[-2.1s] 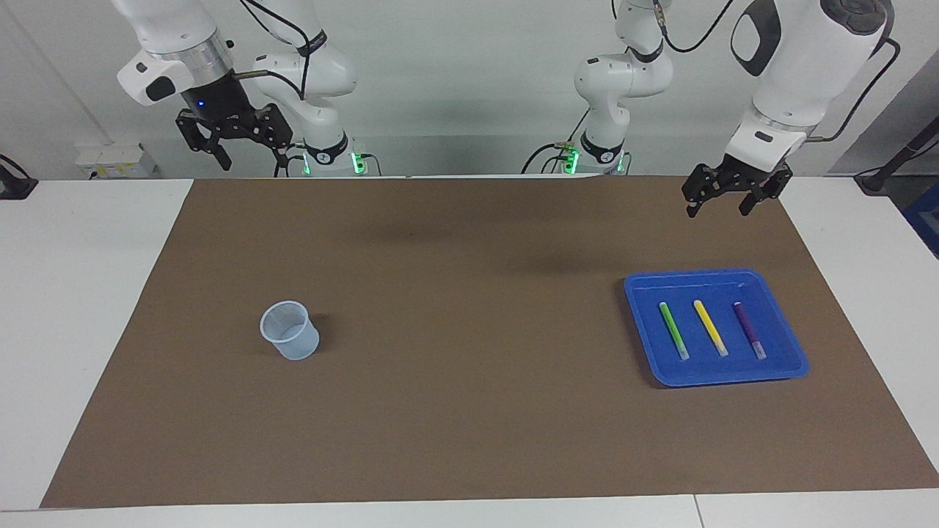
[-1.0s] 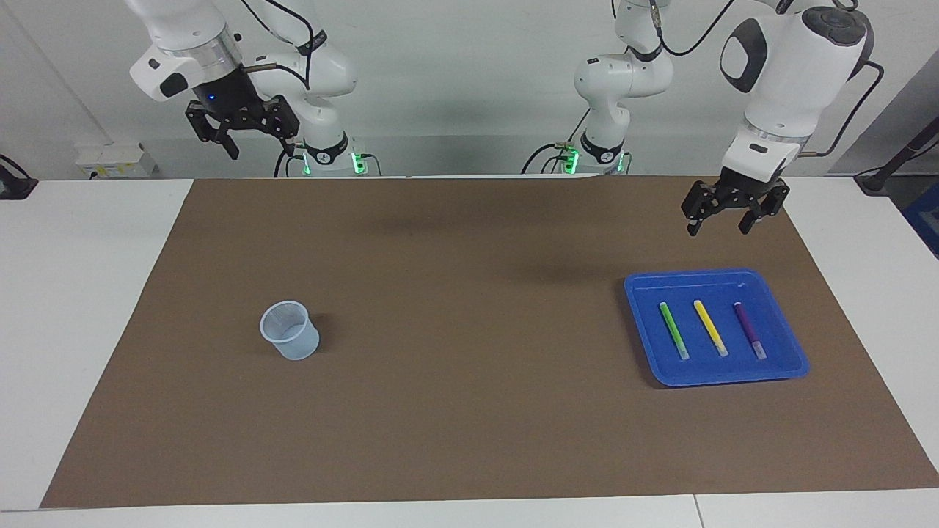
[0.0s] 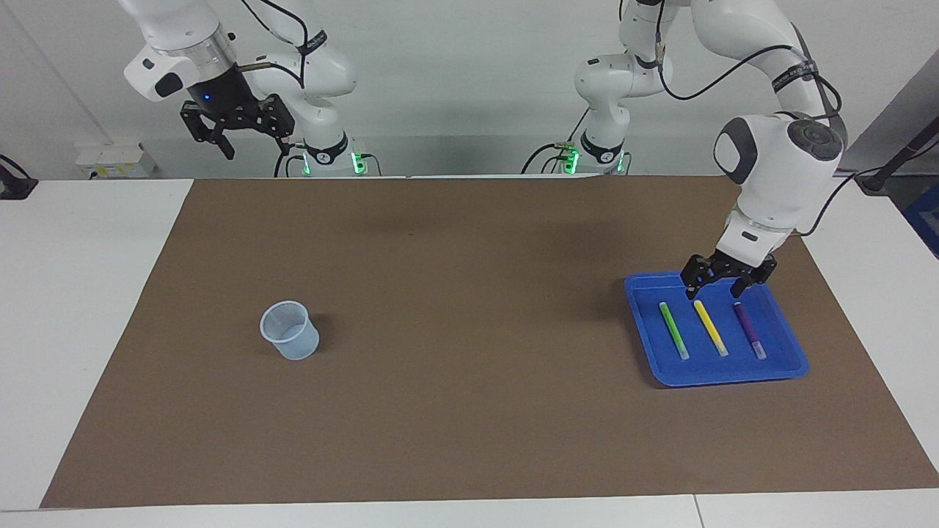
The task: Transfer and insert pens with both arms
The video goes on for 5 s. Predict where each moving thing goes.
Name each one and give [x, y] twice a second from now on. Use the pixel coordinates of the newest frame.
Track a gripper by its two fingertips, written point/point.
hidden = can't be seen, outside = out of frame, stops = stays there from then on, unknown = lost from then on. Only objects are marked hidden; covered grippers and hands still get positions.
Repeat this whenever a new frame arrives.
green pen: [673, 330] [673, 330] [673, 330] [673, 330] [673, 330] [676, 330] [677, 326] [670, 319] [657, 313] [630, 310] [597, 312]
robot's left gripper: [691, 298]/[733, 296] [689, 335]/[726, 332] [682, 341]/[714, 338] [676, 342]/[702, 340] [672, 342]/[692, 341] [672, 345]/[689, 343] [675, 342]/[682, 341] [679, 336]/[685, 335] [666, 329]/[670, 326] [633, 325]/[636, 320] [598, 325]/[599, 319]
robot's right gripper: [233, 155]/[285, 152] [233, 155]/[285, 152] [230, 156]/[282, 153] [227, 157]/[278, 154] [230, 156]/[282, 153] [230, 157]/[281, 154] [229, 157]/[281, 154] [225, 157]/[276, 154] [227, 143]/[279, 139] [234, 142]/[286, 134] [281, 205]/[325, 189]

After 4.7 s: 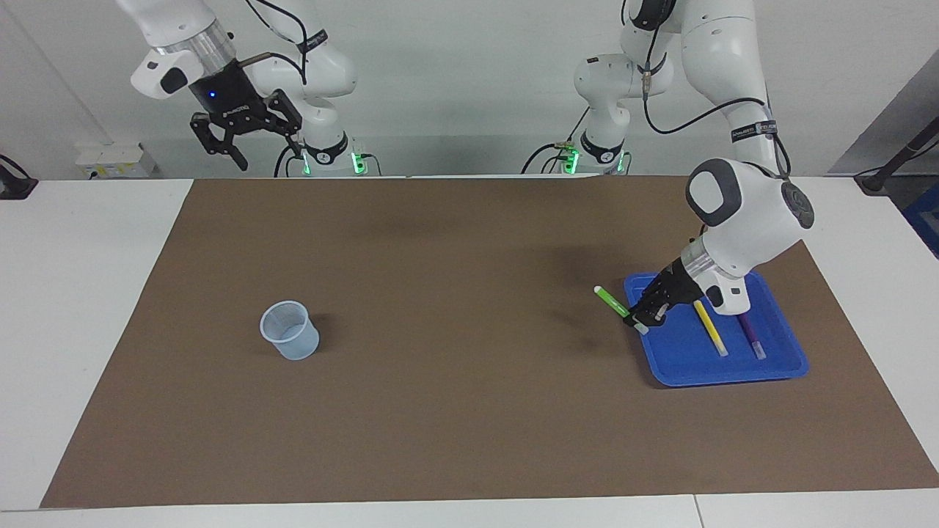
green pen: [621, 309] [585, 313] [550, 314] [526, 309] [509, 302] [498, 295] [494, 292] [494, 292] [494, 292] [492, 296] [467, 304]
robot's left gripper: [628, 325]/[629, 319] [591, 328]/[591, 322] [554, 329]/[553, 323] [528, 322]/[527, 316] [512, 315]/[512, 309] [504, 308]/[504, 301] [501, 306]/[501, 300] [501, 306]/[501, 300] [501, 306]/[501, 300] [501, 310]/[501, 294] [512, 309]/[514, 275]
robot's right gripper: [247, 166]/[297, 152] [321, 227]/[363, 214] [417, 267]/[455, 259] [448, 281]/[487, 267] [458, 277]/[493, 262] [465, 286]/[491, 275] [469, 289]/[491, 279] [473, 288]/[488, 281] [480, 285]/[488, 281] [478, 286]/[487, 283] [467, 294]/[475, 291]

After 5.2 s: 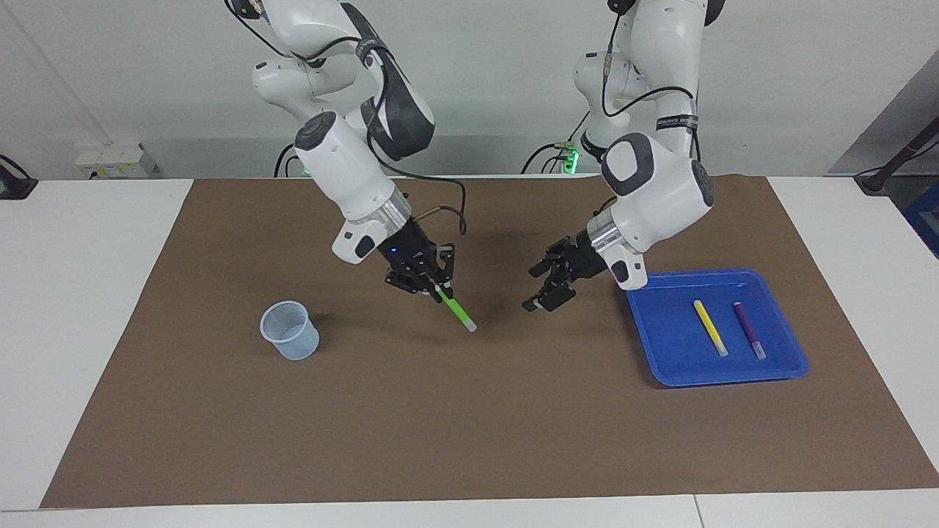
green pen: [455, 307] [344, 303] [276, 302] [277, 302] [270, 302] [273, 312] [273, 318] stops
robot's left gripper: [526, 309]/[531, 278] [559, 304]/[576, 282] [616, 305]/[649, 297] [660, 307]/[701, 304] [701, 312]/[742, 309] [709, 326]/[750, 325] [714, 337]/[751, 336] [708, 338]/[739, 336] [708, 335]/[733, 334] [706, 335]/[728, 334] [708, 334]/[720, 333]
robot's right gripper: [442, 299]/[451, 296] [327, 293]/[337, 290] [257, 293]/[267, 291] [264, 295]/[274, 292] [257, 294]/[267, 291] [262, 306]/[272, 304] [262, 313]/[272, 311] [255, 315]/[276, 310] [233, 293]/[281, 283] [232, 237]/[283, 228] [234, 215]/[285, 205]

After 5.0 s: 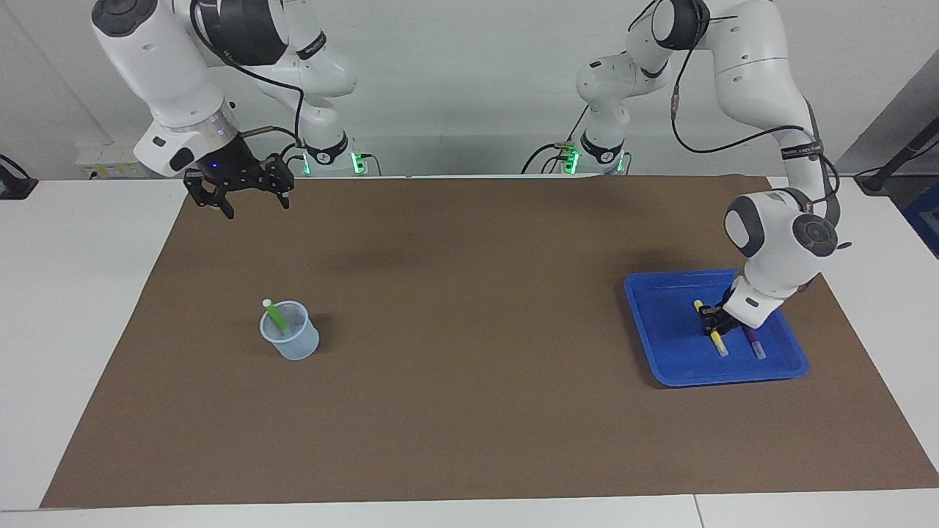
yellow pen: [710, 329] [711, 328] [706, 319] [693, 306] [655, 296] [613, 292] [558, 297] [514, 299] [480, 290] [453, 278] [440, 267]
robot's left gripper: [707, 334]/[722, 333] [709, 334]/[715, 333] [708, 330]/[715, 330] [692, 310]/[698, 310] [656, 302]/[660, 299] [612, 300]/[614, 295] [555, 307]/[556, 301] [515, 309]/[514, 302] [467, 298]/[466, 292] [449, 285]/[449, 279] [437, 275]/[437, 269]
robot's right gripper: [234, 215]/[285, 205] [235, 214]/[286, 205] [240, 212]/[290, 203] [241, 211]/[290, 202] [239, 213]/[289, 204] [239, 214]/[289, 205] [238, 217]/[288, 208] [277, 222]/[323, 207] [360, 236]/[401, 217] [375, 245]/[417, 225] [407, 271]/[439, 257]

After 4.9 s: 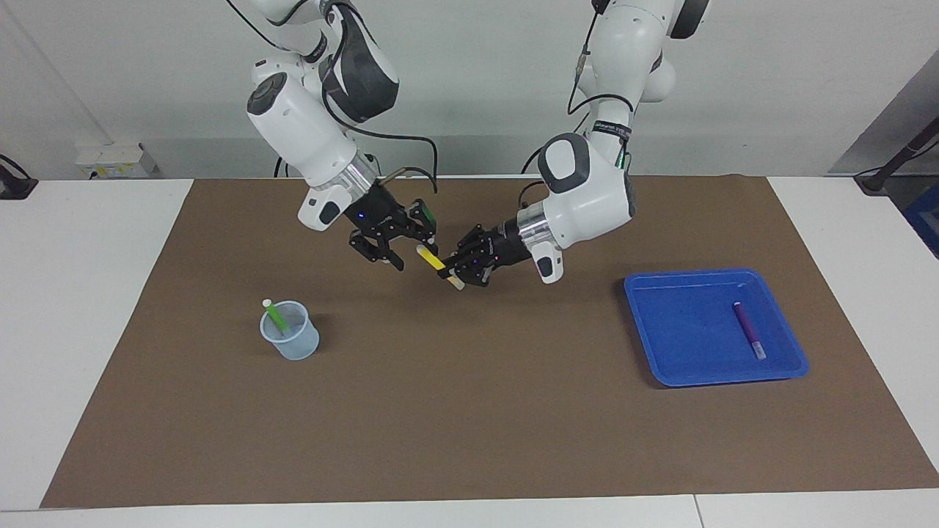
yellow pen: [440, 267] [438, 265] [436, 264] [436, 264] [436, 264] [436, 264] [435, 265] [420, 271] [341, 273] [282, 280] [274, 294]
robot's left gripper: [439, 276]/[440, 270] [435, 274]/[435, 268] [435, 274]/[436, 268] [435, 274]/[436, 268] [435, 274]/[436, 268] [435, 274]/[436, 268] [436, 277]/[437, 265] [445, 276]/[446, 242] [488, 282]/[502, 255] [586, 294]/[605, 276] [636, 298]/[671, 289]
robot's right gripper: [403, 267]/[435, 253] [416, 270]/[444, 257] [404, 259]/[430, 248] [408, 258]/[428, 249] [411, 258]/[427, 250] [419, 255]/[427, 251] [419, 255]/[427, 251] [402, 261]/[410, 257] [326, 262]/[335, 260] [259, 269]/[269, 266] [261, 285]/[271, 283]

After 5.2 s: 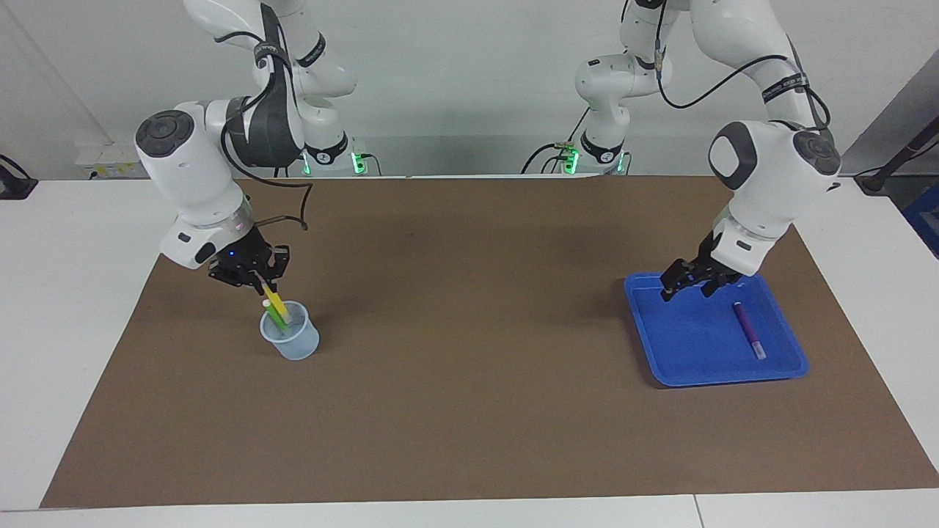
yellow pen: [276, 299] [281, 313] [291, 317] stops
purple pen: [750, 330] [750, 330] [750, 330] [750, 330] [750, 330] [750, 330] [748, 330] [746, 329] [724, 320] [688, 306] [665, 296]
robot's left gripper: [668, 299]/[706, 295] [720, 314]/[761, 312] [732, 328]/[770, 327] [733, 330]/[767, 329] [735, 331]/[767, 330] [739, 332]/[764, 332] [742, 333]/[756, 333] [745, 333]/[752, 333] [741, 325]/[747, 324] [703, 315]/[707, 313] [649, 295]/[651, 291]
robot's right gripper: [264, 292]/[273, 290] [271, 307]/[281, 305] [284, 313]/[293, 311] [285, 316]/[295, 314] [273, 304]/[315, 298] [263, 243]/[313, 237] [255, 206]/[307, 200] [255, 202]/[307, 196] [267, 197]/[317, 189] [269, 197]/[318, 190] [284, 206]/[332, 197]

